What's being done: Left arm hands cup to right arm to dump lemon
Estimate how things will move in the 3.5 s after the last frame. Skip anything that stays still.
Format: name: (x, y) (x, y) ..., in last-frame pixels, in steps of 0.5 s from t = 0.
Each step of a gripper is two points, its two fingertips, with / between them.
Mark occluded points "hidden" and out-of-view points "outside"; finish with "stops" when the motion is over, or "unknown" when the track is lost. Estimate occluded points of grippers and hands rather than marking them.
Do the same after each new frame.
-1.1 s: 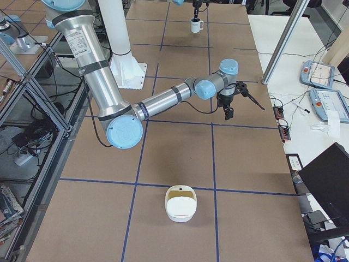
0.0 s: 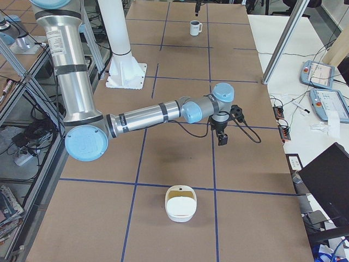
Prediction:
robot's left gripper: (198, 13)/(196, 18) outside/(196, 4) outside/(193, 1) stops
robot's right gripper: (213, 131)/(220, 145) (202, 151)/(208, 169) (187, 165)/(190, 184) (187, 165)/(189, 184) (189, 165)/(191, 183) stops

